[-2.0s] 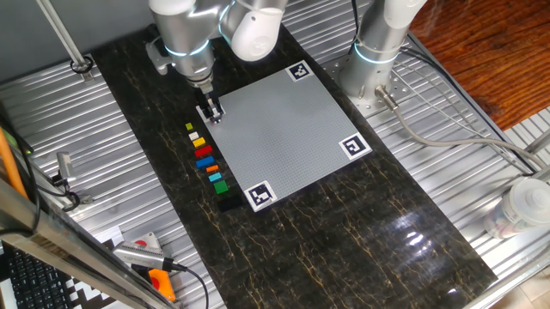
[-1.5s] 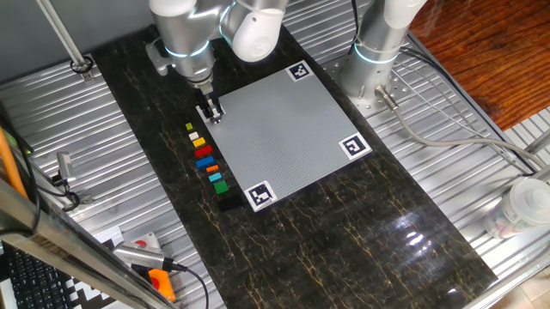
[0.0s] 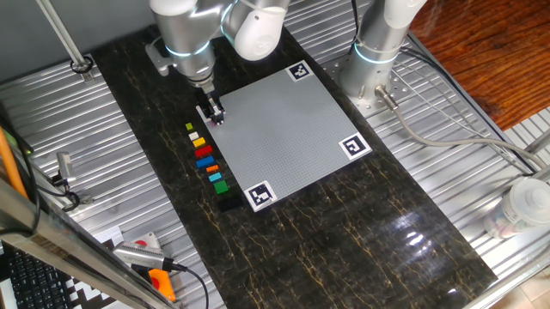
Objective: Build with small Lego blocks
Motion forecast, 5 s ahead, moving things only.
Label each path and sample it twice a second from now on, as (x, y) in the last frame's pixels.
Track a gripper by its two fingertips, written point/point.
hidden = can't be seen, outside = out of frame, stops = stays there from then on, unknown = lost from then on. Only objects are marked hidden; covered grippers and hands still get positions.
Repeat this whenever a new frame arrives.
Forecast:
gripper: (217, 124)/(212, 116) (214, 120)/(214, 119) (214, 120)/(214, 120) (212, 120)/(212, 120) (203, 121)/(203, 121) (194, 125)/(190, 120) (190, 125)/(187, 121) stops

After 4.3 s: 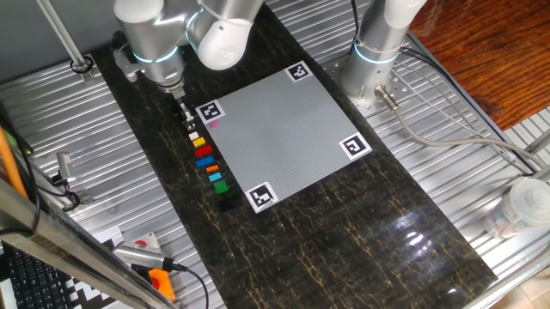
gripper: (190, 127)/(187, 122) (190, 127)/(187, 122) (190, 126)/(188, 123) (193, 122)/(191, 119) (202, 118)/(200, 115) (209, 120)/(207, 117) (213, 120)/(211, 117) stops

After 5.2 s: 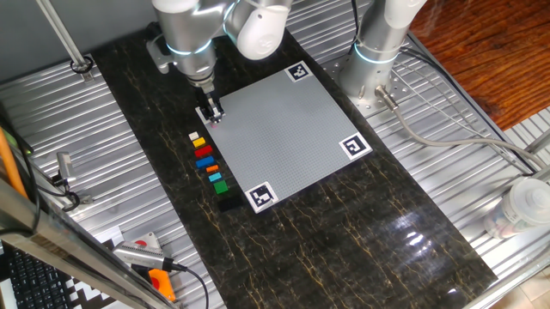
gripper: (215, 122)/(213, 119) (215, 122)/(213, 119) (214, 122)/(212, 119) (214, 122)/(212, 119) (214, 123)/(212, 120) (214, 123)/(212, 120) (212, 127)/(204, 117) (198, 131)/(191, 121) (193, 130)/(190, 125) stops

